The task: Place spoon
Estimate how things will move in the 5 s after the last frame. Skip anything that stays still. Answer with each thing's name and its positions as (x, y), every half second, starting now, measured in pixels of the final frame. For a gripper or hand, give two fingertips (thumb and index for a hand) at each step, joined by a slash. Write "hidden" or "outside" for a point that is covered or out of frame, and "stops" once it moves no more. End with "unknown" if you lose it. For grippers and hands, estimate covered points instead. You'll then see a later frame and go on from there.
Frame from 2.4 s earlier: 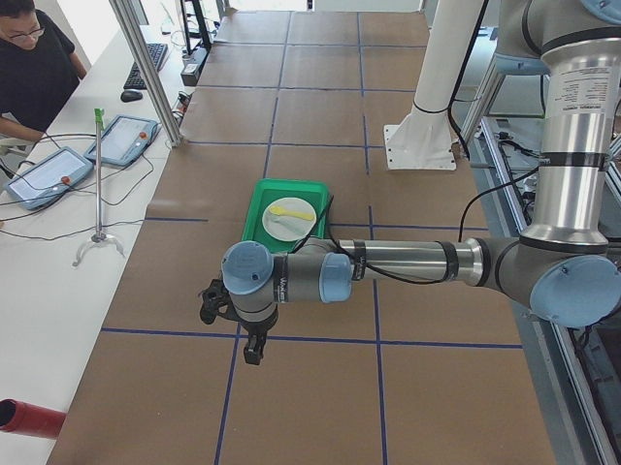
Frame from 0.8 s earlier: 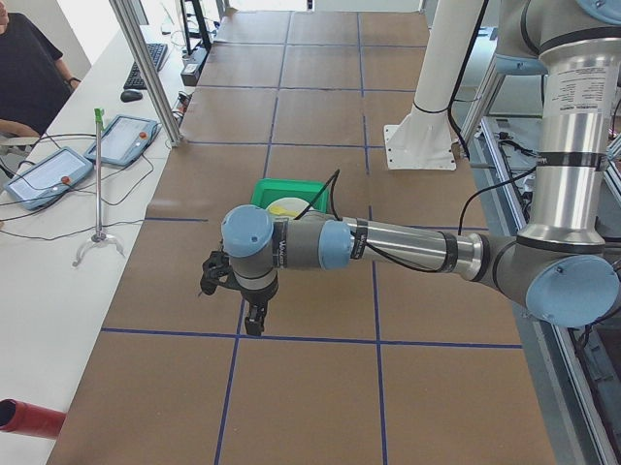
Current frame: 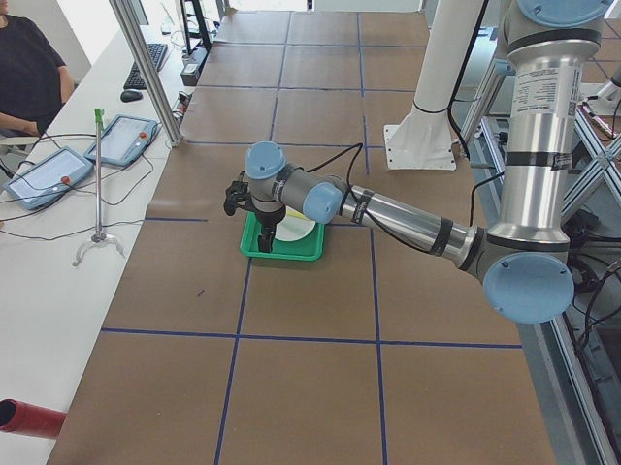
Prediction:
black robot gripper: (264, 252)/(266, 248) (271, 236)/(273, 232) (279, 220)/(280, 217) (283, 217)/(284, 212) (286, 218)/(287, 213) (288, 218)/(289, 213) (289, 219)/(290, 214) (289, 219)/(290, 215) (289, 217)/(290, 214) (290, 215)/(291, 211) (291, 206)/(292, 202)
human hand on the left: (39, 127)/(40, 135) (55, 109)/(57, 115) (71, 92)/(74, 96) outside outside outside (27, 139)/(28, 149) (29, 145)/(25, 154) (32, 146)/(26, 154) (37, 141)/(31, 148) (38, 141)/(32, 148)

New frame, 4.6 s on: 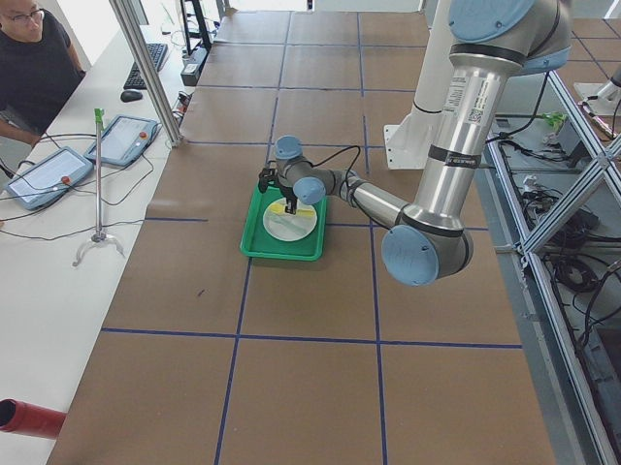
yellow plastic spoon: (291, 210) (291, 201) (290, 192) stops
black robot gripper: (290, 214)/(291, 210) (291, 204)/(292, 201) (292, 195)/(293, 191) (293, 195)/(294, 191) (292, 195)/(293, 191) (289, 193)/(290, 189) (273, 210)/(275, 206) (243, 250)/(245, 246) (213, 290)/(216, 285) (207, 330)/(210, 325) (213, 344)/(216, 340)
human hand on the left: (38, 140)/(32, 147) (38, 141)/(32, 148) (39, 141)/(33, 149) (38, 139)/(32, 149) (42, 125)/(40, 135) (47, 105)/(52, 114) (59, 97)/(66, 107) (77, 103)/(82, 116) (95, 108)/(98, 125) stops

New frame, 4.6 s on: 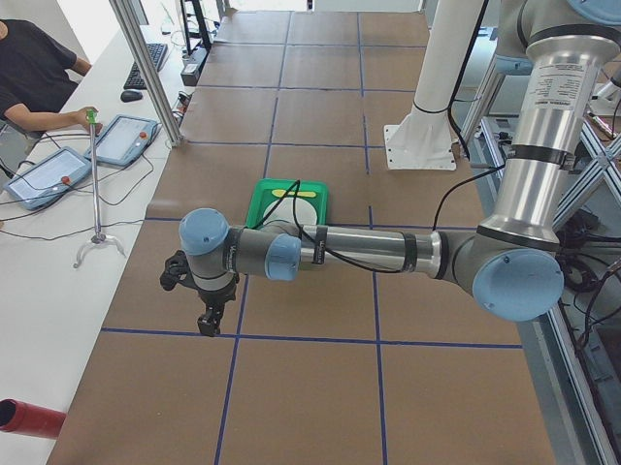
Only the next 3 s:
black robot gripper: (207, 336)/(210, 331) (214, 346)/(217, 341) (221, 356)/(224, 351) (228, 362)/(231, 358) (234, 366)/(237, 361) (239, 369)/(242, 364) (240, 370)/(243, 365)

